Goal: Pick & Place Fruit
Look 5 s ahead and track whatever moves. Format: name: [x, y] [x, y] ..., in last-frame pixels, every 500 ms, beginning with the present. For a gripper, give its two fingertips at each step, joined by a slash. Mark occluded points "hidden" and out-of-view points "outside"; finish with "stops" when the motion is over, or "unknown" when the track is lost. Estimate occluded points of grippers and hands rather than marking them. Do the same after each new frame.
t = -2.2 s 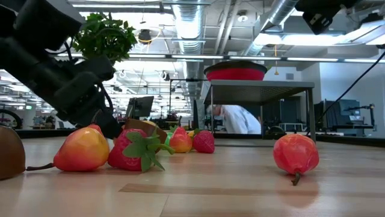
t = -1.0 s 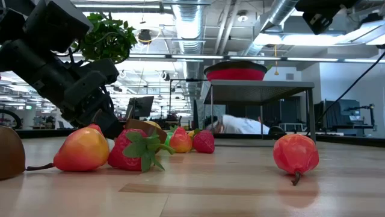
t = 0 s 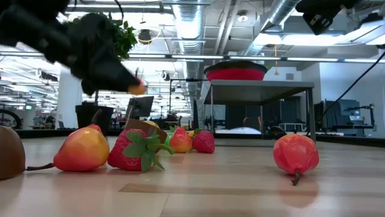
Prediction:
small orange fruit: [137, 88] [139, 35] [160, 30] [182, 34] [202, 37] [215, 42] [218, 49] [216, 51] hidden hidden hidden
robot's left gripper: [138, 92]/[140, 86] [140, 39]/[141, 29] [160, 35]/[162, 26] [182, 38]/[186, 32] [204, 37]/[209, 31] [218, 46]/[224, 42] [214, 51]/[219, 47] [210, 53]/[220, 46] [211, 36]/[221, 27] [196, 25]/[200, 18] [200, 7]/[201, 2]
robot's right gripper: [298, 9]/[298, 9] [298, 9]/[298, 9] [285, 20]/[285, 20] [283, 24]/[283, 24] [280, 38]/[280, 38] [280, 38]/[280, 38] [280, 38]/[280, 38] [280, 38]/[280, 38] [281, 38]/[281, 38] [281, 38]/[281, 38] [285, 26]/[285, 26]

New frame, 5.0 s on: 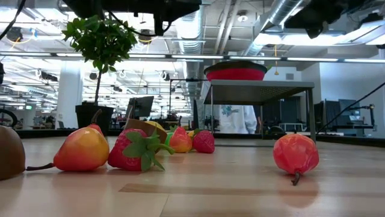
robot's left gripper: [200, 7]/[201, 2] outside outside outside [167, 13]/[167, 13] [168, 57]/[168, 57] [170, 86]/[170, 85] [170, 90]/[171, 84] [146, 120]/[143, 117] [151, 117]/[147, 114] [155, 128]/[152, 127]
robot's right gripper: [285, 26]/[285, 26] outside outside outside outside outside outside outside outside [277, 2]/[277, 2] outside

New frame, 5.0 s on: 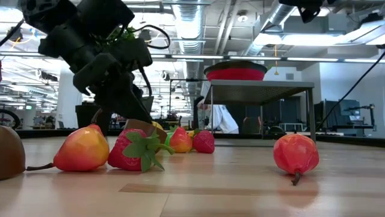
yellow lemon: [150, 132] [152, 132] [153, 132] [154, 132] [155, 132] [155, 132] [156, 132] [158, 132] [159, 131] [161, 130] [163, 122]
robot's left gripper: [155, 128]/[152, 127] [154, 137]/[150, 137] [149, 141]/[146, 142] [151, 139]/[148, 140] [152, 138]/[150, 138] [152, 138]/[150, 138] [153, 137]/[151, 138] [156, 134]/[154, 134] [158, 132]/[157, 130] [159, 131]/[161, 127] [162, 128]/[164, 122]

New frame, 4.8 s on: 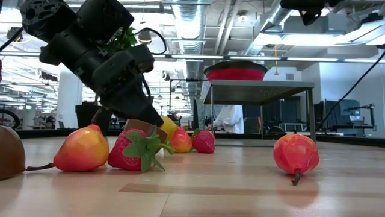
yellow lemon: [162, 128] [167, 88] [178, 34] [192, 28] [210, 40] [216, 53] hidden hidden hidden hidden hidden
robot's left gripper: [160, 130]/[162, 125] [170, 94]/[174, 84] [174, 31]/[180, 18] [191, 31]/[199, 22] [209, 44]/[218, 38] [213, 57]/[222, 52] [212, 60]/[222, 56] [212, 61]/[223, 55] [215, 34]/[222, 27] [196, 23]/[199, 19] [191, 12]/[192, 10]
robot's right gripper: [282, 4]/[282, 4] [283, 3]/[283, 3] [286, 1]/[286, 1] [271, 20]/[271, 20] [265, 30]/[265, 30] stops

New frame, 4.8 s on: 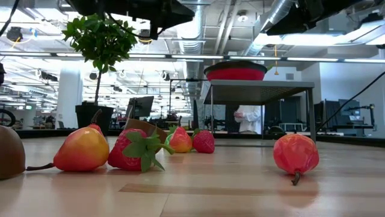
robot's left gripper: [193, 18]/[194, 15] [185, 0]/outside outside outside outside outside outside outside outside outside [159, 1]/[159, 1]
robot's right gripper: [267, 33]/[267, 33] [268, 30]/[268, 30] [272, 5]/[272, 5] outside outside outside [305, 17]/[305, 17] [308, 15]/[308, 15] stops

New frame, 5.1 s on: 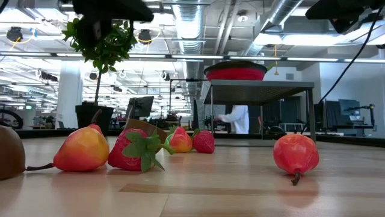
robot's left gripper: [153, 16]/[153, 16] [126, 75]/[126, 75] [135, 85]/[135, 84] [137, 93]/[140, 85] [142, 103]/[158, 83] [136, 109]/[157, 78] [133, 109]/[154, 75] [135, 108]/[157, 72] [141, 101]/[163, 63] [151, 90]/[173, 48] [161, 60]/[183, 14]
robot's right gripper: [308, 16]/[308, 16] [309, 16]/[309, 16] [308, 16]/[308, 16] [309, 18]/[309, 18] [309, 18]/[309, 18] [309, 18]/[309, 18] [302, 22]/[302, 22] stops

